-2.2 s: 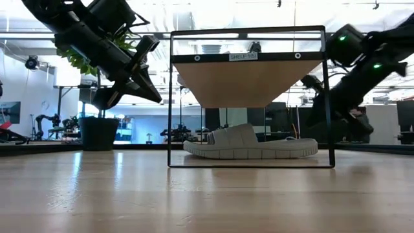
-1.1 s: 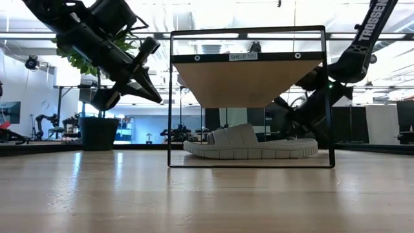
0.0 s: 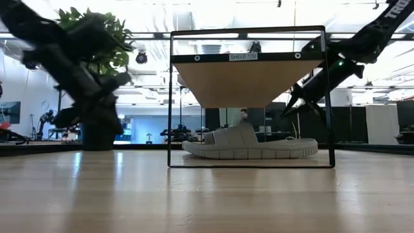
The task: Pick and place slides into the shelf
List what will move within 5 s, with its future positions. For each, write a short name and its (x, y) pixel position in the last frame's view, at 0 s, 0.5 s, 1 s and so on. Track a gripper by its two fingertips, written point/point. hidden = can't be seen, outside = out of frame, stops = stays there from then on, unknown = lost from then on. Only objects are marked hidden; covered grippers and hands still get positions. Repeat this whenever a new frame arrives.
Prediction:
robot's left gripper: (122, 130)/(122, 130) (120, 117)/(120, 117) (153, 130)/(153, 130) (177, 140)/(177, 140) (184, 142)/(184, 142) (169, 97)/(169, 97) (168, 82)/(168, 82) (188, 79)/(188, 79) (181, 78)/(181, 78) (184, 80)/(184, 80) (185, 79)/(185, 79)
robot's right gripper: (280, 118)/(280, 118) (281, 114)/(281, 114) (288, 117)/(288, 117) (290, 108)/(290, 108) (290, 107)/(290, 107) (300, 103)/(300, 103) (314, 98)/(314, 98) (312, 91)/(312, 91) stops

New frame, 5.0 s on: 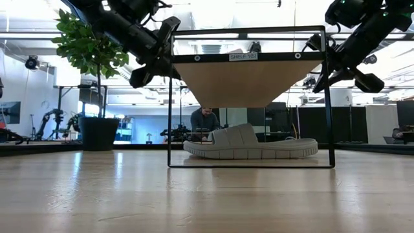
robot's left gripper: (185, 79)/(185, 79) (180, 84)/(180, 84) (190, 92)/(190, 92) (187, 89)/(187, 89) (171, 17)/(171, 17) outside (139, 10)/(139, 10) (121, 19)/(121, 19) (105, 20)/(105, 20) (105, 19)/(105, 19) (106, 23)/(106, 23)
robot's right gripper: (314, 93)/(314, 93) (314, 93)/(314, 93) (314, 94)/(314, 94) (314, 94)/(314, 94) (299, 52)/(299, 52) (294, 2)/(294, 2) (308, 20)/(308, 20) (314, 24)/(314, 24) (325, 21)/(325, 21) (334, 9)/(334, 9) (342, 5)/(342, 5)

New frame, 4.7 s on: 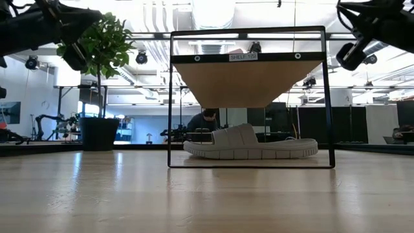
robot's left gripper: (105, 19)/(105, 19) (106, 37)/(106, 37) (107, 66)/(107, 66) (110, 74)/(110, 74) (105, 66)/(105, 66) stops
robot's right gripper: (337, 7)/(337, 7) (342, 17)/(341, 17) (340, 38)/(340, 38) (334, 55)/(334, 55) stops

